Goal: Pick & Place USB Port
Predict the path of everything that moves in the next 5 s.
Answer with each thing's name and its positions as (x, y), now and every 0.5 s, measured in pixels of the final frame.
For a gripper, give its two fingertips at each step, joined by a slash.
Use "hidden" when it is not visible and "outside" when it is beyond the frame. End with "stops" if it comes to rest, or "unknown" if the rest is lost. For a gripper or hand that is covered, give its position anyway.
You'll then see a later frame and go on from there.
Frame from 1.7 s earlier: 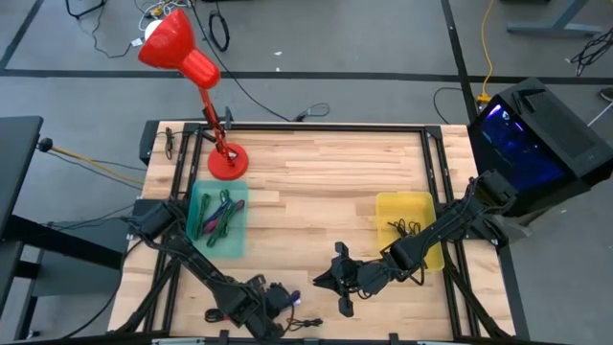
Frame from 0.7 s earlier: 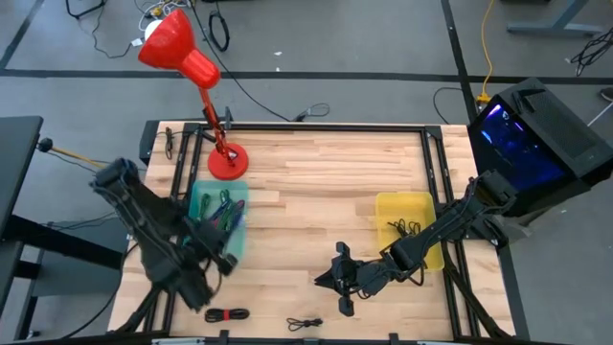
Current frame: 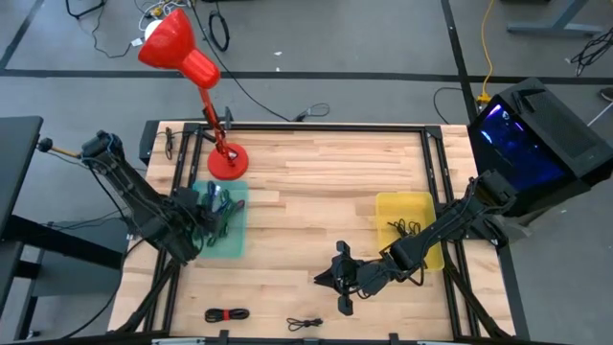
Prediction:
robot's left gripper: (209, 206)/(209, 207) (216, 213)/(220, 216) (228, 291)/(228, 294) (226, 310)/(226, 311) (222, 312)/(222, 313) (218, 320)/(218, 322) (219, 320)/(219, 321) (244, 325)/(244, 325) (238, 311)/(238, 317) (229, 295)/(231, 310) (230, 301)/(231, 305)

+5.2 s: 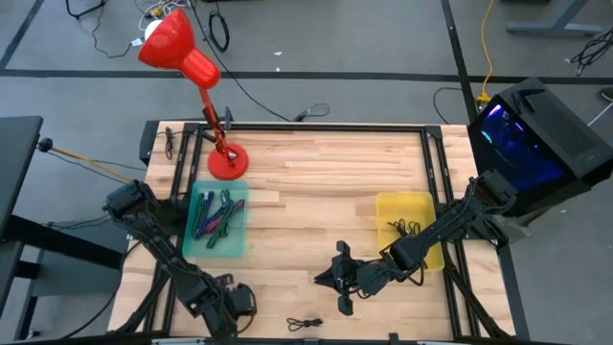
black cable with red strap: (238, 310) (268, 302) (288, 285) (304, 280) (316, 271) (349, 245) (368, 236) (387, 227) (396, 217) stops
robot's left gripper: (238, 313)/(238, 316) (274, 298)/(274, 302) (292, 281)/(293, 284) (308, 276)/(308, 280) (309, 270)/(309, 279) (277, 252)/(278, 264) (250, 240)/(253, 250) (249, 244)/(252, 254) (281, 287)/(281, 299) (285, 304)/(282, 315) (289, 319)/(286, 330)
robot's right gripper: (315, 282)/(315, 280) (313, 285)/(313, 282) (310, 294)/(309, 284) (308, 295)/(306, 277) (308, 276)/(308, 272) (348, 240)/(349, 237) (396, 219)/(398, 217) (408, 230)/(415, 225) (390, 235)/(402, 223) (381, 236)/(389, 226) (381, 236)/(389, 226)

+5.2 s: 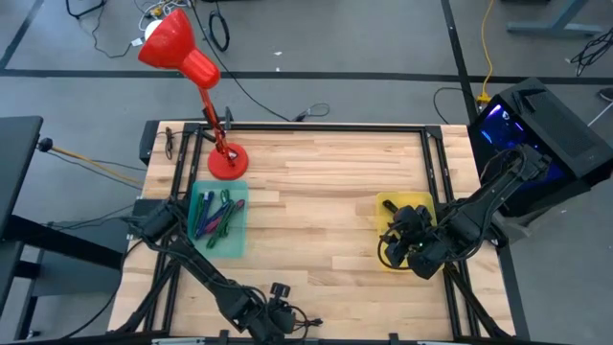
thin black USB cable: (305, 324) (305, 324) (305, 324) (311, 306) (317, 289) (322, 275) (321, 276) (323, 273) (323, 269) (325, 265) (354, 244)
robot's left gripper: (291, 316)/(288, 327) (293, 314)/(290, 325) (291, 319)/(290, 324) (291, 319)/(291, 320) (300, 295)/(300, 295) (309, 272)/(309, 272) (308, 272)/(308, 272) (313, 269)/(313, 269) (310, 268)/(310, 269) (306, 269)/(306, 271) (288, 262)/(288, 264)
robot's right gripper: (380, 236)/(388, 226) (379, 237)/(388, 227) (379, 238)/(386, 228) (378, 237)/(386, 226) (365, 252)/(372, 240) (336, 275)/(339, 262) (332, 273)/(335, 259) (328, 281)/(330, 267) (327, 269)/(327, 269) (327, 267)/(328, 266) (333, 253)/(333, 252)

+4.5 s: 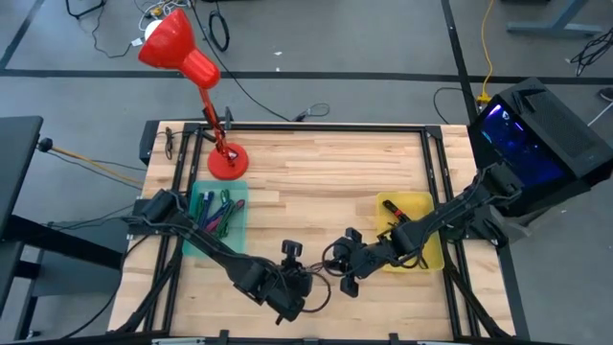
thin black USB cable: (325, 265) (354, 244) (384, 223) (394, 222) (400, 226) (404, 230) stops
robot's left gripper: (306, 269)/(306, 271) (288, 262)/(288, 264) (271, 259)/(271, 262) (261, 263)/(261, 266) (257, 266)/(257, 269) (262, 251)/(262, 254) (261, 256)/(262, 258) (258, 260)/(258, 263) (277, 251)/(277, 254) (251, 223)/(251, 226) (234, 218)/(233, 221)
robot's right gripper: (327, 267)/(328, 266) (333, 253)/(333, 252) (377, 222)/(377, 222) (417, 228)/(417, 228) (424, 235)/(429, 231) (381, 225)/(389, 214) (361, 234)/(363, 217) (365, 254)/(362, 233) (377, 248)/(373, 228) (405, 232)/(397, 214) (419, 232)/(411, 214)

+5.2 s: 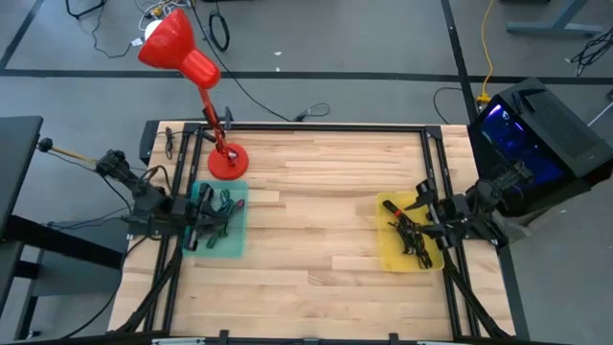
robot's left gripper: (229, 218)/(228, 221) (232, 213)/(232, 215) (237, 212)/(237, 214) (237, 205)/(237, 208) (239, 202)/(239, 205) (239, 202)/(238, 205) (239, 191)/(239, 193) (238, 183)/(239, 185) stops
robot's right gripper: (412, 230)/(405, 212) (395, 208)/(393, 191) (384, 206)/(384, 190) stops

